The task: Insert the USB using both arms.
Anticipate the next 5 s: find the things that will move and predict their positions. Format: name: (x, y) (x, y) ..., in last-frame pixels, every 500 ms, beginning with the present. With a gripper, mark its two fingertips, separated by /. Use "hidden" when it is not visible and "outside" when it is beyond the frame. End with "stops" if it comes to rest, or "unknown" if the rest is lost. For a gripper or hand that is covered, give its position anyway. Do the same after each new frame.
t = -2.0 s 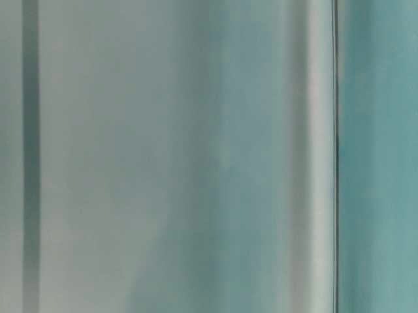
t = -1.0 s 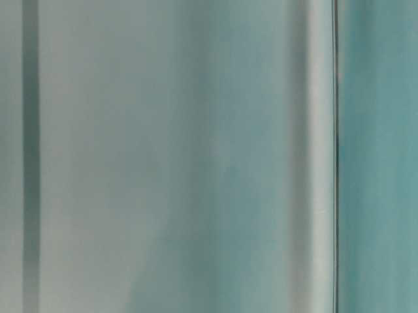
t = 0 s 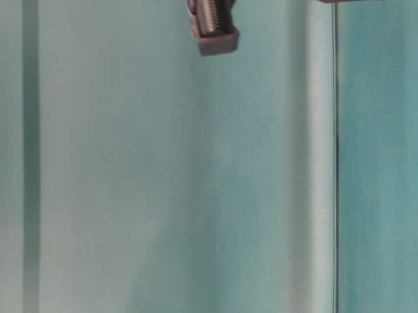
right gripper: outside outside outside (388, 307)/(384, 304) (388, 299)/(384, 297) (405, 294)/(402, 292) (416, 280)/(413, 278) outside outside outside (410, 281)/(406, 276)

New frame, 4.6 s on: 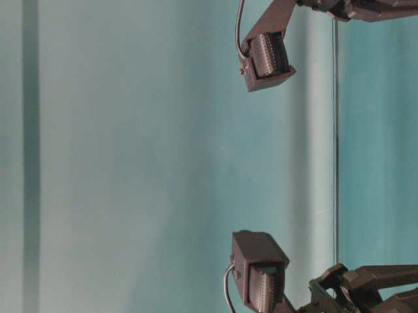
black USB male plug: hidden (388, 25) (335, 21) (297, 25) (266, 30) (235, 36) (228, 52) (222, 69) (219, 83) (235, 85) (243, 89)
black USB female socket: hidden (400, 280) (285, 279) (247, 258) (241, 231) (234, 204) (235, 185) (235, 165) (249, 146) (253, 132) (257, 128)
left gripper: outside (396, 16)/(401, 8) (343, 15)/(350, 6) (301, 20)/(310, 13) (268, 28)/(277, 22) (234, 36)/(244, 31) (224, 54)/(238, 48) (215, 72)/(232, 65) (211, 88)/(231, 80) (226, 89)/(246, 82) (234, 94)/(255, 86)
right gripper: outside (410, 281)/(406, 276) (288, 274)/(293, 277) (245, 252)/(258, 256) (233, 225)/(253, 228) (222, 198)/(248, 200) (223, 179)/(250, 180) (223, 160)/(251, 160) (237, 141)/(264, 142) (240, 127)/(268, 127) (244, 122)/(272, 122)

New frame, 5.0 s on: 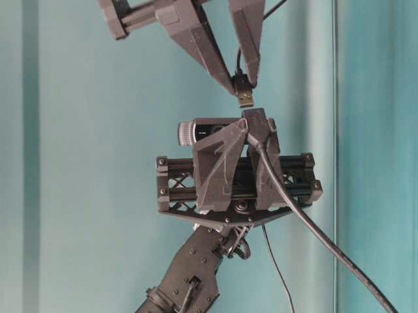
black USB male plug: (244, 89) (246, 91) (249, 93) (252, 94) (256, 93) (260, 95) (259, 94) (254, 91) (275, 96) (300, 111) (325, 108)
black USB female socket: (257, 128) (257, 125) (257, 123) (259, 121) (262, 120) (267, 119) (266, 117) (260, 113) (282, 121) (308, 135) (347, 134)
left gripper: (234, 94)/(255, 86) (237, 96)/(258, 88) (240, 98)/(261, 91) (244, 100)/(264, 92) (248, 99)/(268, 91) (251, 101)/(272, 95) (251, 100)/(272, 94) (244, 100)/(290, 87) (219, 97)/(271, 87) (214, 68)/(266, 61) (201, 27)/(238, 24)
right gripper: (244, 122)/(272, 122) (244, 119)/(271, 119) (244, 117)/(271, 117) (246, 115)/(272, 115) (249, 114)/(276, 114) (253, 108)/(280, 108) (252, 104)/(278, 104) (246, 101)/(272, 100) (269, 110)/(294, 110) (299, 122)/(317, 127) (347, 122)/(354, 128)

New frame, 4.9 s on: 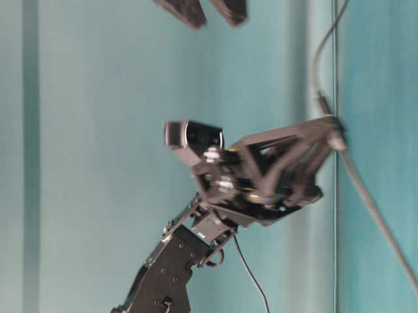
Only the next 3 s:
black USB female socket: (334, 134) (390, 136) hidden hidden hidden hidden hidden
left gripper: (201, 27)/(238, 24) outside outside outside outside outside (222, 18)/(228, 14)
right gripper: (333, 121)/(341, 127) (393, 127)/(396, 133) (405, 136)/(403, 139) (384, 148)/(379, 146) (297, 185)/(291, 179) outside outside

